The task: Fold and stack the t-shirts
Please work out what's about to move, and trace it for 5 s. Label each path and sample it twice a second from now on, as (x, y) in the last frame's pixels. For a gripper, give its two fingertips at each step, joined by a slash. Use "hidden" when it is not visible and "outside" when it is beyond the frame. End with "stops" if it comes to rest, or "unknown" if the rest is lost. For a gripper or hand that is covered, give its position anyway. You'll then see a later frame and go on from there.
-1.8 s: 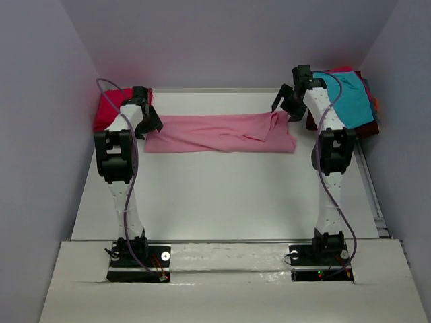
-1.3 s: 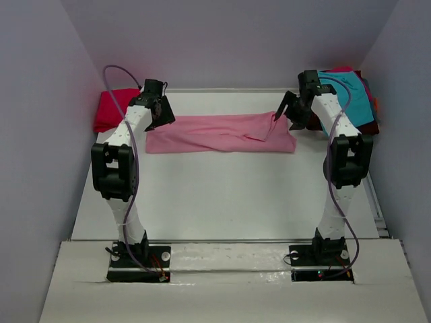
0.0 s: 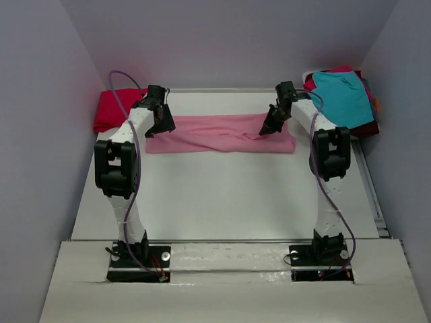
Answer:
robot's left gripper: (154, 136)/(169, 131) (154, 138)/(170, 133) (154, 140)/(170, 135) (156, 139)/(171, 135) (158, 136)/(174, 132) (159, 139)/(175, 135) (159, 146)/(175, 142) (160, 149)/(176, 146) (154, 150)/(169, 145) (150, 152)/(164, 146) (149, 152)/(163, 147)
robot's right gripper: (260, 134)/(260, 134) (257, 121)/(257, 121) (252, 117)/(252, 117) (247, 113)/(247, 113) (240, 109)/(248, 114) (250, 123)/(259, 128) (266, 143)/(269, 145) (272, 146)/(274, 147) (274, 148)/(276, 149) (277, 145)/(280, 146) (288, 144)/(291, 145)

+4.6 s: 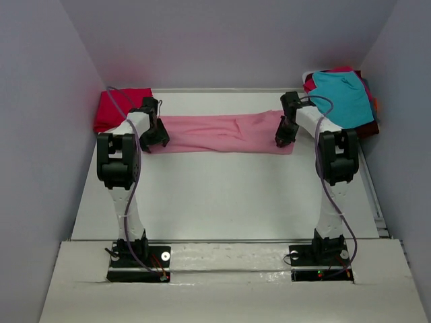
robot's right gripper: (280, 145)/(282, 146) (288, 142)/(291, 143) (284, 140)/(291, 143) (285, 143)/(285, 143) (290, 144)/(290, 144) (284, 142)/(293, 146) (284, 143)/(288, 145) (283, 145)/(284, 145) (285, 146)/(285, 146) (290, 142)/(290, 142) (292, 135)/(294, 136)

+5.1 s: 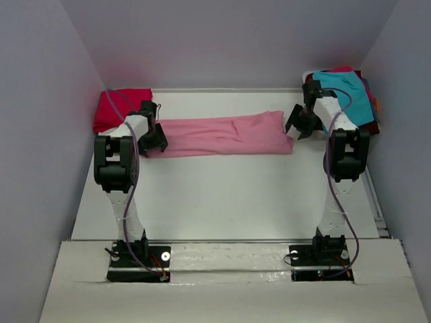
pink t-shirt: (217, 136) (217, 137) (217, 137) (217, 137) (217, 137) (217, 133) (218, 132) (218, 135) (219, 142) (219, 152) (219, 155)
robot's left gripper: (147, 156)/(162, 151) (149, 154)/(164, 149) (159, 137)/(175, 133) (173, 141)/(189, 140) (185, 139)/(200, 138) (189, 142)/(203, 142) (184, 144)/(199, 145) (188, 149)/(203, 151) (188, 157)/(203, 158) (190, 173)/(206, 173) (191, 172)/(207, 172)
robot's right gripper: (289, 133)/(300, 139) (285, 133)/(296, 139) (269, 135)/(279, 139) (267, 139)/(277, 144) (266, 144)/(276, 149) (265, 138)/(275, 143) (268, 131)/(277, 136) (268, 131)/(278, 137) (272, 136)/(283, 142) (274, 142)/(285, 148) (274, 134)/(285, 139)

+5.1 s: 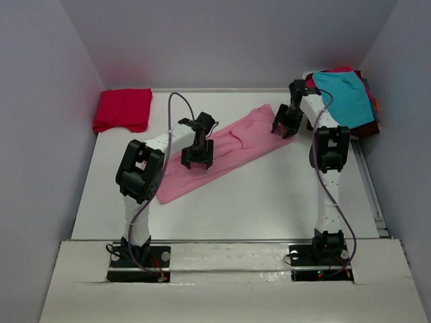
pink t-shirt: (219, 154) (218, 153) (216, 155) (214, 158) (213, 160) (213, 160) (213, 160) (213, 160) (213, 160) (215, 165) (216, 169)
robot's left gripper: (190, 168)/(206, 168) (176, 166)/(192, 166) (174, 172)/(190, 171) (175, 180)/(191, 178) (176, 152)/(193, 152) (188, 155)/(204, 158) (181, 179)/(197, 184) (173, 183)/(190, 187) (167, 192)/(183, 196) (169, 198)/(184, 204) (185, 206)/(199, 215)
robot's right gripper: (274, 132)/(285, 138) (272, 129)/(283, 135) (267, 124)/(278, 131) (263, 121)/(274, 128) (265, 123)/(277, 132) (255, 140)/(266, 146) (255, 136)/(264, 142) (255, 136)/(265, 141) (256, 127)/(266, 132) (254, 125)/(264, 130) (248, 120)/(258, 125)

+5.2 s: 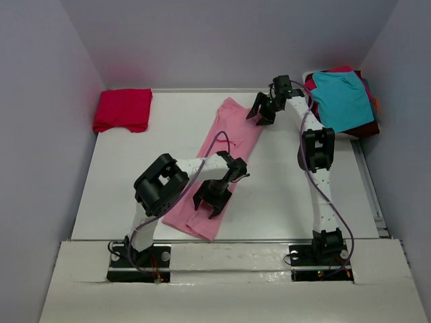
pink t-shirt: (216, 171) (226, 170) (233, 169) stops
robot's left gripper: (197, 209)/(211, 218) (227, 208)/(240, 216) (232, 210)/(244, 218) (234, 201)/(247, 211) (220, 157)/(237, 162) (205, 123)/(220, 123) (194, 126)/(208, 124) (199, 144)/(211, 141) (194, 160)/(207, 156) (201, 161)/(213, 158) (199, 170)/(212, 166)
robot's right gripper: (248, 118)/(258, 124) (250, 114)/(261, 121) (245, 105)/(254, 114) (244, 104)/(252, 113) (253, 91)/(262, 101) (263, 125)/(273, 133) (266, 133)/(272, 137) (262, 145)/(268, 149) (257, 179)/(266, 185) (244, 174)/(251, 179) (247, 182)/(255, 187)

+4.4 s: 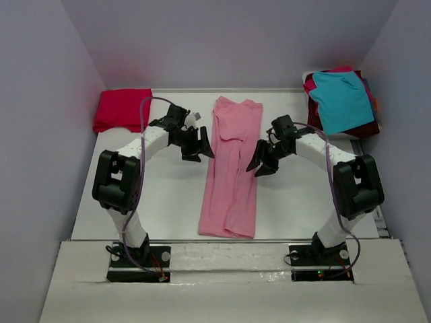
pink t-shirt: (232, 169) (232, 169) (232, 169) (232, 169) (232, 167) (232, 164) (232, 161) stops
robot's left gripper: (201, 160)/(213, 156) (197, 177)/(211, 173) (206, 136)/(220, 134) (211, 122)/(224, 119) (212, 125)/(224, 123) (209, 119)/(216, 117) (202, 113)/(209, 109) (196, 117)/(204, 113) (198, 110)/(207, 106) (209, 132)/(218, 128) (211, 141)/(220, 136)
robot's right gripper: (246, 171)/(254, 175) (248, 188)/(256, 192) (251, 143)/(258, 148) (247, 124)/(254, 129) (250, 122)/(256, 128) (246, 116)/(252, 122) (243, 107)/(250, 117) (244, 106)/(252, 116) (240, 106)/(250, 116) (235, 119)/(244, 128) (234, 121)/(243, 130)

